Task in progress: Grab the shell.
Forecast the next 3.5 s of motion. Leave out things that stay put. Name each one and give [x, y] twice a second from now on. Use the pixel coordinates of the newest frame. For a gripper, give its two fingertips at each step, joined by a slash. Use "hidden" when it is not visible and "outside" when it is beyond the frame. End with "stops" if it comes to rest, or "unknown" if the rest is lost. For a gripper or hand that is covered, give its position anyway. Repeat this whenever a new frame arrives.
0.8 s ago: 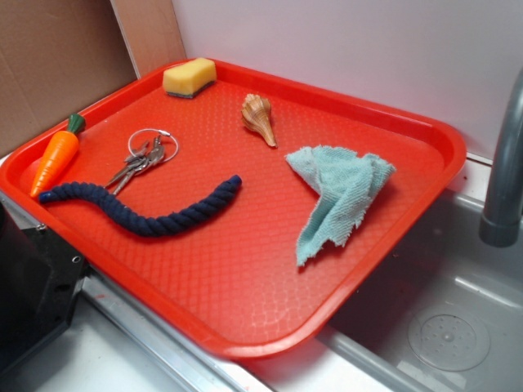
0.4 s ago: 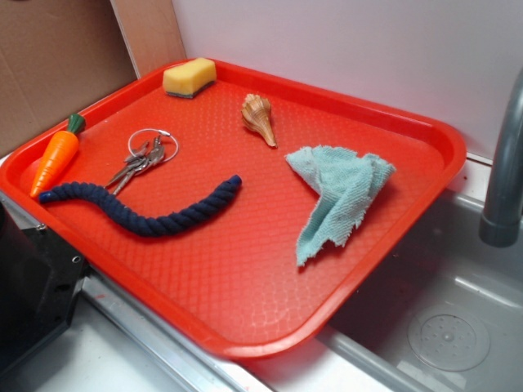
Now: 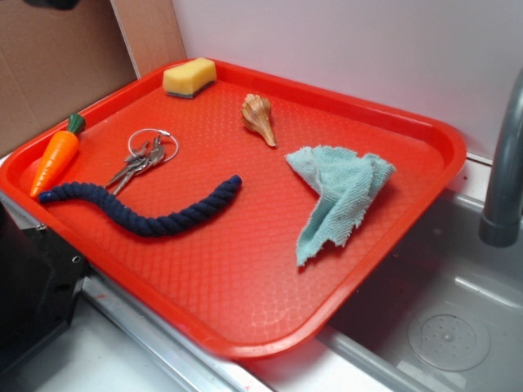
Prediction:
tan spiral seashell: [258, 117] [258, 117] [258, 117] [258, 117] [258, 117] [260, 117] [254, 116] [223, 78]
robot's right gripper: outside [73, 20]/[147, 10] [155, 56]/[222, 38] [193, 94]/[252, 81] [217, 105]/[273, 94] [228, 115]/[281, 107] [236, 116]/[278, 111] [212, 78]/[256, 83]

